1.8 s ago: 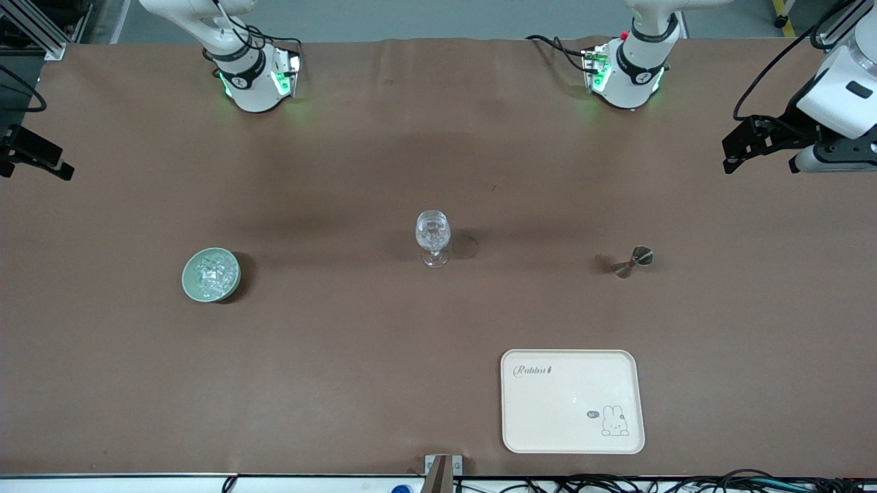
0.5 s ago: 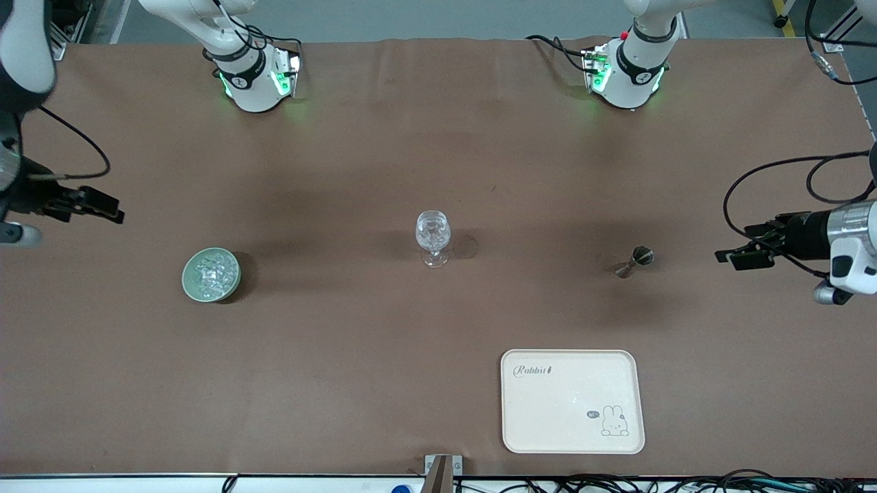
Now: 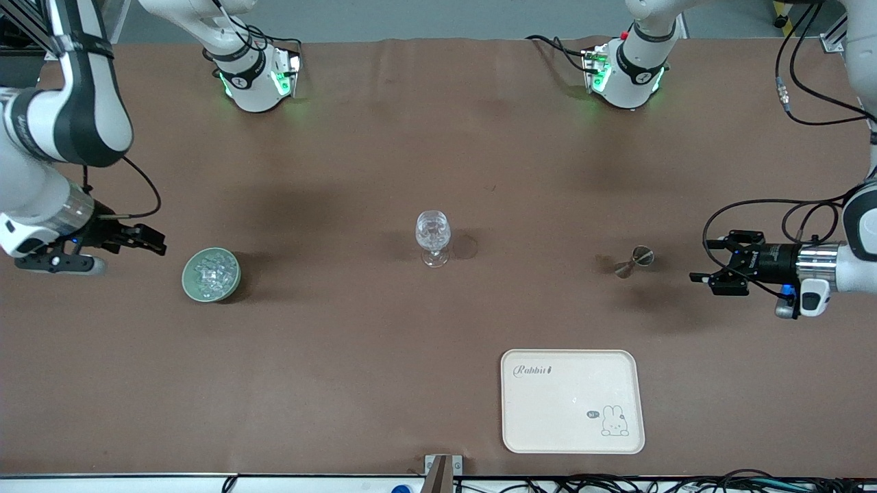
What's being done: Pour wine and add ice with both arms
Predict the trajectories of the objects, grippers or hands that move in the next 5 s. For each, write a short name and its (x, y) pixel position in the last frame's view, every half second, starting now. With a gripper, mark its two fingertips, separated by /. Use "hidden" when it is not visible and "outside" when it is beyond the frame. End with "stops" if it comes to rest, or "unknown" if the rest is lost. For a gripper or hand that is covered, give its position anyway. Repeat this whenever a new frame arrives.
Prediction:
metal jigger: (634, 262) (634, 262) (634, 262) (634, 262) (634, 262) (634, 262) (634, 262) (628, 263) (608, 264) (561, 258) (507, 242)
clear ice cube: (215, 274) (215, 274) (215, 274) (215, 274) (215, 274) (215, 274) (215, 274) (206, 276) (160, 287) (131, 263) (113, 224)
robot's left gripper: (691, 276)/(703, 245) (668, 284)/(676, 250) (651, 283)/(656, 251) (642, 282)/(645, 254) (634, 278)/(637, 253) (630, 275)/(632, 253) (627, 272)/(629, 255) (624, 268)/(625, 260) (601, 270)/(603, 262) (561, 268)/(564, 259) (492, 249)/(495, 239)
robot's right gripper: (119, 249)/(161, 250) (149, 265)/(188, 266) (176, 268)/(210, 268) (188, 274)/(214, 274) (190, 277)/(214, 277) (194, 277)/(212, 277) (199, 277)/(209, 277) (195, 278)/(205, 278) (145, 292)/(157, 292) (117, 279)/(130, 280) (91, 224)/(105, 225)

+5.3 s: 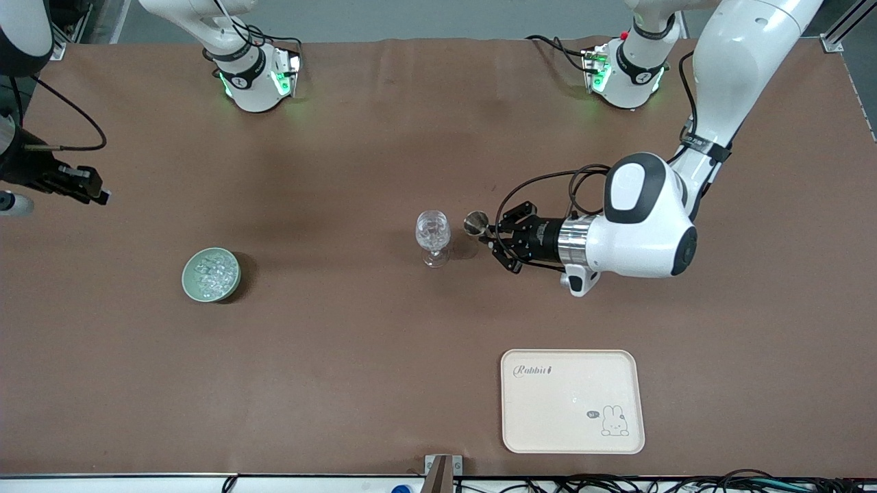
metal jigger: (476, 229) (455, 226) (447, 224) (447, 226) (453, 222) (460, 220) (464, 223) (470, 226) (470, 227) (481, 241) (518, 309)
clear ice cube: (108, 196) (104, 193) (101, 192) (101, 192) (102, 192) (103, 193) (104, 196) (105, 196) (108, 197) (108, 197) (129, 200)
robot's left gripper: (481, 239)/(484, 230) (466, 236)/(468, 227) (460, 233)/(462, 224) (461, 237)/(462, 228) (463, 230)/(464, 221) (466, 227)/(467, 218) (464, 230)/(466, 221) (472, 231)/(475, 223) (467, 229)/(471, 221) (477, 245)/(480, 236) (525, 318)/(524, 307)

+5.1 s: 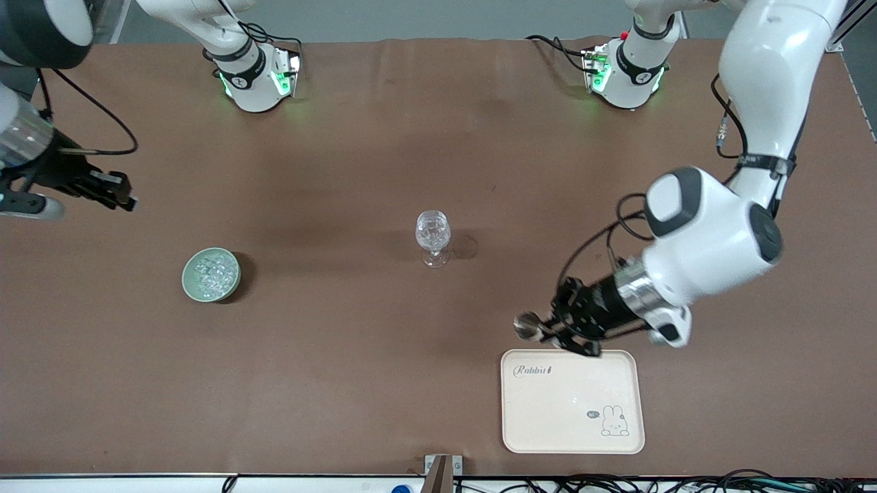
metal jigger: (528, 327) (589, 375) (607, 385) (605, 383) stops
clear ice cube: (134, 201) (247, 217) (369, 221) (427, 222) (436, 223) (445, 224) (443, 227) (436, 231) stops
robot's left gripper: (543, 341)/(540, 330) (594, 386)/(589, 376) (606, 394)/(601, 385) (598, 389)/(593, 380) (597, 388)/(592, 379) (595, 388)/(589, 376) (627, 396)/(613, 356) (661, 359)/(671, 323) (698, 317)/(734, 298) (749, 255)/(808, 247) (749, 192)/(814, 189)
robot's right gripper: (118, 205)/(132, 207) (228, 224)/(241, 228) (345, 226)/(357, 231) (411, 233)/(423, 237) (433, 214)/(444, 217) (429, 218)/(441, 221) (425, 227)/(436, 231) (412, 228)/(441, 237) (351, 240)/(395, 250) (190, 252)/(240, 259) (94, 231)/(143, 239)

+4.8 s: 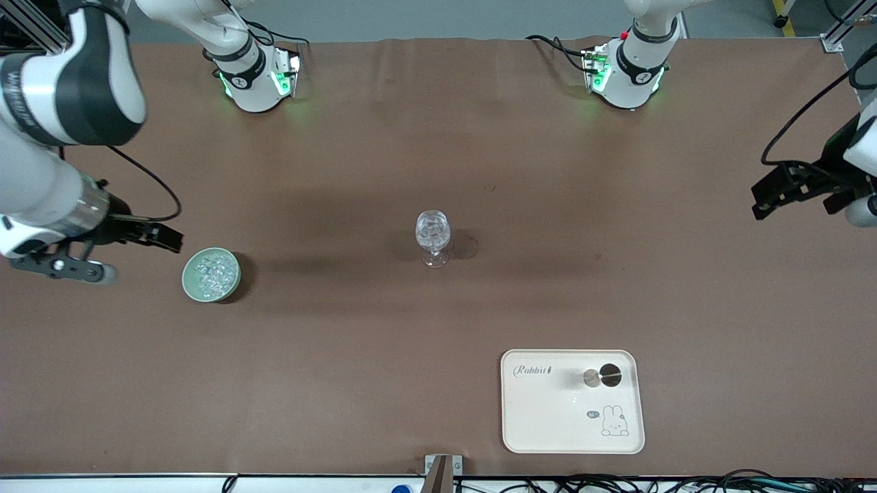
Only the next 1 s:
robot's left gripper: (756, 214)/(821, 209) (739, 159)/(801, 158) (737, 144)/(798, 142)
robot's right gripper: (127, 239)/(176, 247) (57, 225)/(108, 231) outside/(47, 210)

